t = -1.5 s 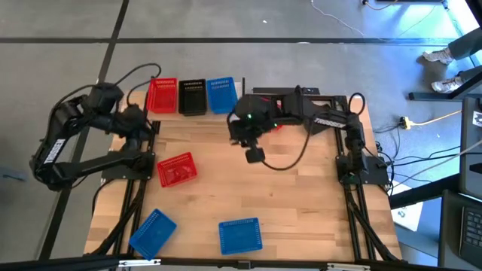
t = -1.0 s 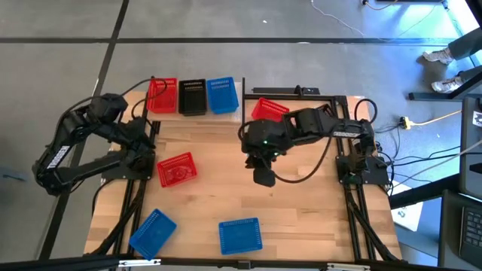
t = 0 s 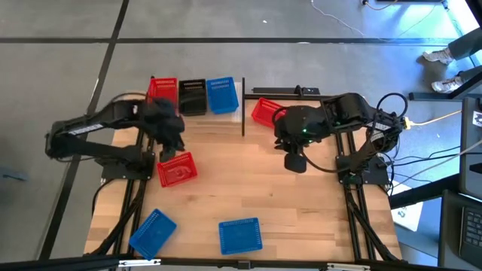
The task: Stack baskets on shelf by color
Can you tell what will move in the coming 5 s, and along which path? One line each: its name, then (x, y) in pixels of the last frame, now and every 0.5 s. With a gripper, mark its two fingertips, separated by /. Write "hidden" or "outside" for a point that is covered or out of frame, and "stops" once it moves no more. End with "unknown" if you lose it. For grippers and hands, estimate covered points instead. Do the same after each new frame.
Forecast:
red plastic basket: (177, 169) (177, 169) (177, 169) (177, 169) (177, 169) (177, 169) (178, 169) (178, 158) (172, 129) (162, 106) (157, 91)
robot's left gripper: (185, 147)/(185, 151) (179, 173)/(179, 177) (181, 176)/(182, 180) (184, 175)/(185, 180) (185, 176)/(185, 180) (185, 176)/(186, 181) (186, 179)/(186, 181) (191, 176)/(191, 176) (177, 126)/(177, 126) (166, 88)/(166, 88) (171, 82)/(171, 82)
robot's right gripper: (276, 149)/(276, 145) (279, 151)/(278, 147) (278, 151)/(278, 147) (278, 151)/(278, 147) (278, 151)/(278, 147) (278, 151)/(278, 147) (278, 151)/(278, 147) (278, 151)/(278, 147) (276, 143)/(276, 138) (273, 125)/(274, 121) (269, 124)/(271, 120)

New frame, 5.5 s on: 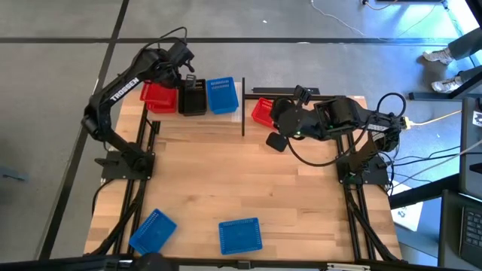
robot's left gripper: (174, 84)/(174, 84) (173, 84)/(175, 85) (171, 84)/(174, 84) (171, 84)/(173, 85) (170, 85)/(172, 85) (170, 88)/(173, 88) (178, 87)/(180, 89) (190, 117)/(191, 119) (198, 149)/(199, 152) (199, 184)/(200, 187) (195, 209)/(194, 213)
robot's right gripper: (270, 115)/(272, 111) (270, 115)/(272, 111) (270, 115)/(272, 111) (270, 115)/(272, 111) (270, 115)/(272, 111) (270, 115)/(272, 111) (274, 119)/(276, 115) (301, 117)/(303, 113) (290, 176)/(289, 173) (270, 208)/(268, 204) (250, 223)/(249, 219)

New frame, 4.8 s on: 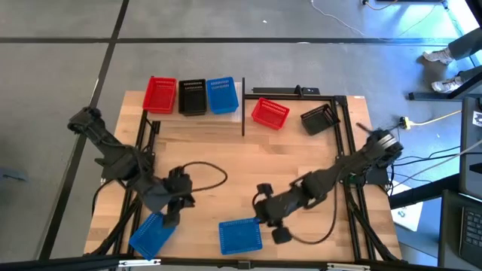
blue plastic basket: (240, 236) (240, 236) (240, 236) (240, 236) (240, 236) (236, 228) (232, 178) (229, 133) (225, 87) (222, 78) (221, 89)
robot's left gripper: (195, 203)/(195, 206) (195, 211)/(194, 214) (195, 211)/(194, 214) (195, 211)/(194, 214) (195, 211)/(194, 214) (195, 211)/(194, 214) (193, 188)/(193, 192) (196, 150)/(197, 153) (192, 119)/(193, 121) (181, 99)/(183, 102) (175, 97)/(177, 100)
robot's right gripper: (257, 224)/(255, 219) (248, 219)/(247, 216) (248, 220)/(247, 216) (249, 220)/(248, 217) (249, 222)/(248, 219) (246, 216)/(246, 215) (250, 169)/(250, 169) (242, 105)/(242, 105) (238, 79)/(238, 79) (234, 90)/(234, 90) (234, 97)/(234, 97)

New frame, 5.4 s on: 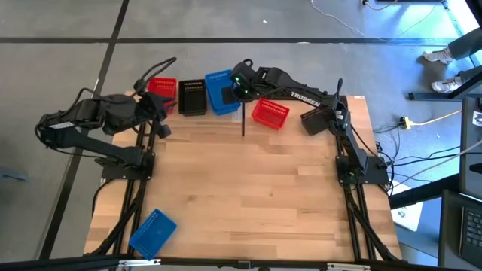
robot's left gripper: (176, 98)/(177, 101) (176, 98)/(177, 101) (174, 103)/(176, 106) (158, 151)/(157, 154) (159, 151)/(158, 154) (159, 151)/(158, 153) (161, 147)/(160, 150) stops
robot's right gripper: (237, 97)/(237, 97) (235, 98)/(238, 98) (234, 89)/(236, 89) (229, 111)/(230, 108) (266, 106)/(267, 104) (272, 103)/(273, 101) (307, 120)/(310, 120) (307, 123)/(310, 123) stops

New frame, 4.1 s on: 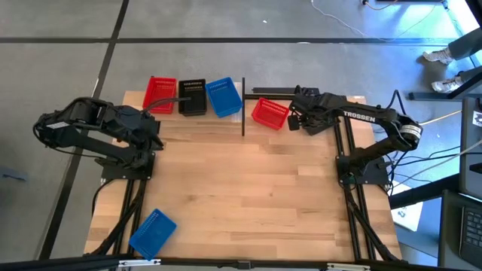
black plastic basket: (320, 120) (320, 120) (320, 120) (320, 120) (321, 119) (325, 120) (333, 119) (333, 119) (315, 117) (290, 104) (242, 89)
robot's left gripper: (164, 146)/(164, 149) (164, 146)/(164, 149) (164, 146)/(164, 149) (164, 146)/(164, 149) (164, 146)/(164, 149) (164, 146)/(164, 149) (164, 146)/(164, 149) (164, 146)/(164, 149) (164, 146)/(164, 149) (165, 141)/(165, 143) (169, 135)/(170, 138)
robot's right gripper: (307, 124)/(309, 124) (309, 125)/(311, 124) (307, 125)/(309, 124) (307, 127)/(309, 127) (306, 126)/(308, 126) (308, 128)/(310, 127) (317, 128)/(319, 128) (317, 129)/(317, 129) (310, 127)/(310, 127) (284, 122)/(284, 122) (246, 106)/(246, 106)

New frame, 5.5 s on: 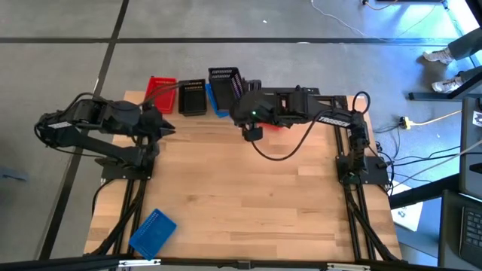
black plastic basket: (227, 89) (224, 96) (223, 102) (225, 103) (226, 101) (226, 101) (225, 103) (225, 109) (226, 110) (219, 110) (210, 108)
robot's left gripper: (176, 129)/(176, 132) (189, 122)/(189, 125) (212, 116)/(212, 119) (217, 111)/(216, 114) (213, 110)/(212, 113) (213, 108)/(212, 110) (211, 109)/(210, 111) (213, 114)/(212, 116) (214, 118)/(214, 118) (208, 122)/(208, 122) (191, 111)/(191, 111)
robot's right gripper: (238, 107)/(238, 107) (237, 114)/(237, 114) (238, 120)/(238, 120) (240, 118)/(240, 118) (241, 117)/(241, 117) (241, 117)/(241, 117) (241, 118)/(241, 118) (239, 122)/(239, 122) (239, 122)/(239, 122) (240, 123)/(237, 118) (238, 124)/(235, 118)

